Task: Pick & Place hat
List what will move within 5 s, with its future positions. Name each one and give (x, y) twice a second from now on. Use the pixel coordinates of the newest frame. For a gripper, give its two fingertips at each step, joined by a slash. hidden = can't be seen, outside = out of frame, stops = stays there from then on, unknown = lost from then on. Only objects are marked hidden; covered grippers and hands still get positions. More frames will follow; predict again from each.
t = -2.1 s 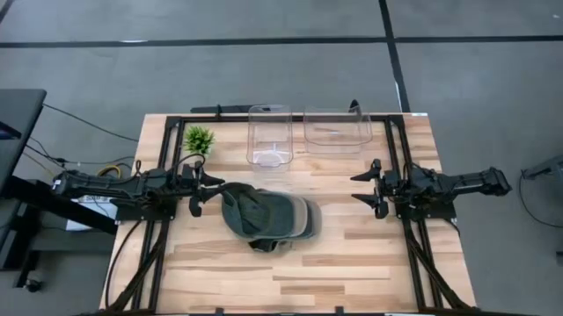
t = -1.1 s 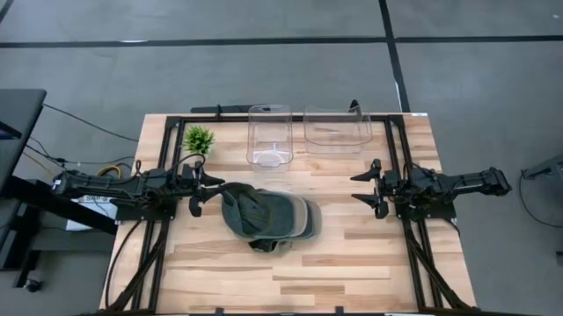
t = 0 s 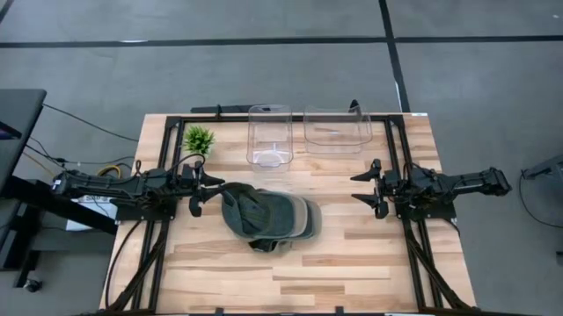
robot's left gripper: (225, 183)/(225, 189) (225, 183)/(225, 189) (225, 183)/(225, 189) (225, 181)/(224, 187) (223, 179)/(223, 185) (227, 185)/(225, 190) (233, 199)/(232, 205) (235, 205)/(234, 212) (235, 206)/(235, 212) (234, 201)/(233, 208) (235, 198)/(234, 207)
robot's right gripper: (351, 195)/(350, 180) (351, 195)/(350, 180) (351, 195)/(350, 180) (351, 195)/(350, 180) (351, 195)/(350, 180) (351, 195)/(350, 180) (351, 195)/(350, 179) (353, 192)/(352, 176) (366, 192)/(362, 175) (368, 175)/(366, 160) (372, 165)/(373, 150)

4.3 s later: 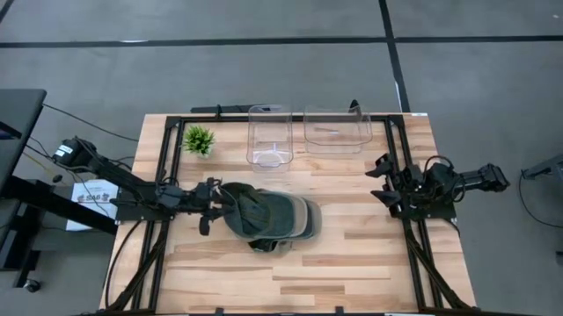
robot's left gripper: (236, 204)/(235, 210) (233, 204)/(231, 212) (240, 180)/(240, 188) (245, 183)/(245, 191) (249, 188)/(248, 195) (257, 211)/(256, 218) stops
robot's right gripper: (369, 191)/(364, 174) (371, 160)/(374, 146) (355, 175)/(356, 158) (321, 190)/(322, 173) (301, 201)/(302, 185) (287, 215)/(287, 199) (291, 215)/(292, 201) (293, 214)/(294, 200) (294, 218)/(295, 205) (292, 218)/(293, 204) (285, 223)/(284, 208)

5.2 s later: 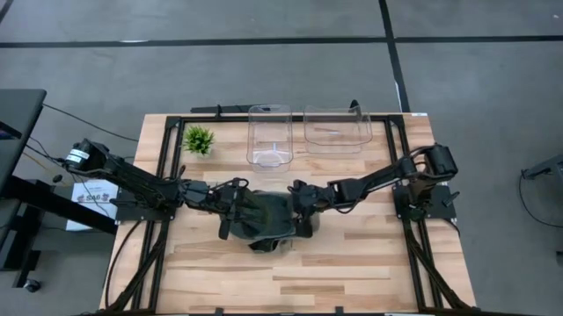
dark green baseball cap: (256, 212) (256, 212) (256, 212) (256, 212) (256, 212) (256, 212) (256, 212) (257, 210) (263, 204) (277, 192) (293, 174)
robot's right gripper: (283, 222)/(282, 207) (279, 233)/(276, 217) (279, 238)/(276, 221) (272, 243)/(270, 226) (270, 244)/(269, 228) (270, 242)/(269, 229) (269, 236)/(269, 234) (269, 235)/(269, 234) (276, 226)/(276, 226) (288, 216)/(288, 215) (299, 201)/(299, 201)

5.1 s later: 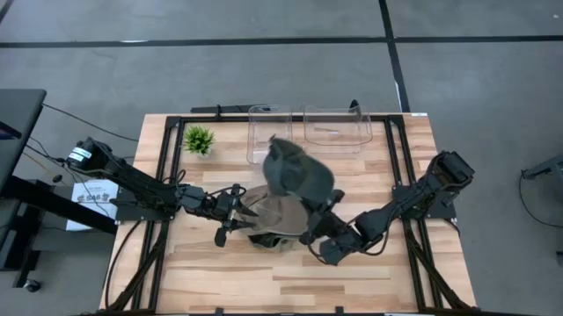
dark green baseball cap: (296, 171) (316, 170) (331, 153) (312, 179) (293, 160) (322, 129) (331, 141) (323, 164) (317, 174) (316, 184) (315, 185)
robot's left gripper: (258, 218)/(256, 225) (258, 218)/(256, 225) (258, 218)/(256, 225) (258, 218)/(256, 225) (258, 218)/(256, 225) (258, 218)/(256, 225) (258, 218)/(256, 225) (258, 215)/(256, 223) (269, 215)/(267, 224) (280, 211)/(279, 220) (278, 192)/(279, 201)
robot's right gripper: (302, 199)/(302, 198) (325, 206)/(325, 206) (348, 185)/(348, 185) (332, 194)/(332, 194) (319, 187)/(319, 187) (360, 143)/(360, 143) (365, 157)/(365, 156) (357, 178)/(357, 178) (353, 186)/(352, 186) (354, 195)/(354, 194) (353, 196)/(353, 196)

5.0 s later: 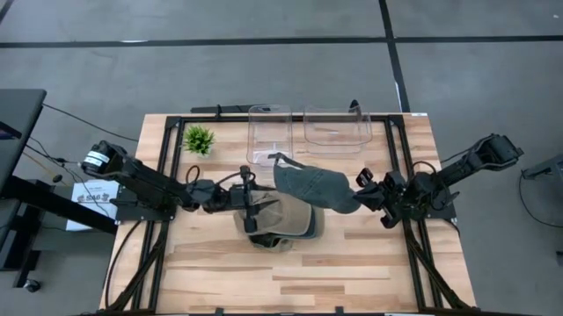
dark green baseball cap: (315, 185) (311, 193) (313, 197) (309, 211) (306, 206) (304, 206) (304, 208) (305, 211) (305, 210) (305, 215) (307, 205)
robot's left gripper: (278, 191)/(279, 199) (281, 177)/(282, 186) (282, 176)/(284, 185) (270, 152)/(273, 161) (268, 161)/(270, 170) (268, 142)/(271, 149) (289, 159)/(291, 164) (311, 161)/(311, 163) (320, 179)/(320, 181) (319, 203)/(319, 205) (320, 181)/(320, 183)
robot's right gripper: (353, 197)/(353, 196) (344, 206)/(344, 206) (345, 210)/(345, 210) (346, 213)/(345, 213) (346, 212)/(345, 212) (344, 212)/(344, 212) (339, 210)/(339, 210) (339, 210)/(339, 210) (338, 205)/(338, 205) stops

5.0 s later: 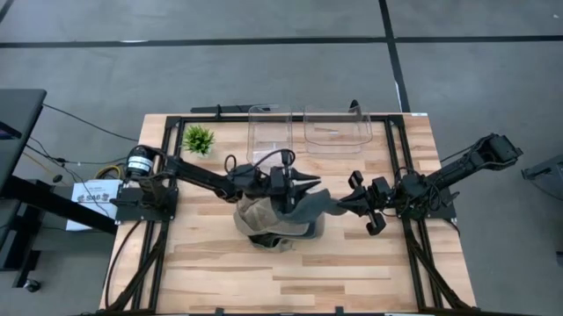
robot's left gripper: (320, 181)/(320, 183) (320, 185)/(320, 187) (311, 174)/(311, 180) (317, 177)/(317, 182) (317, 174)/(318, 180) (320, 173)/(321, 178) (319, 170)/(320, 176) (318, 160)/(319, 166) (316, 153)/(317, 158) (312, 146)/(313, 151) (291, 144)/(291, 150)

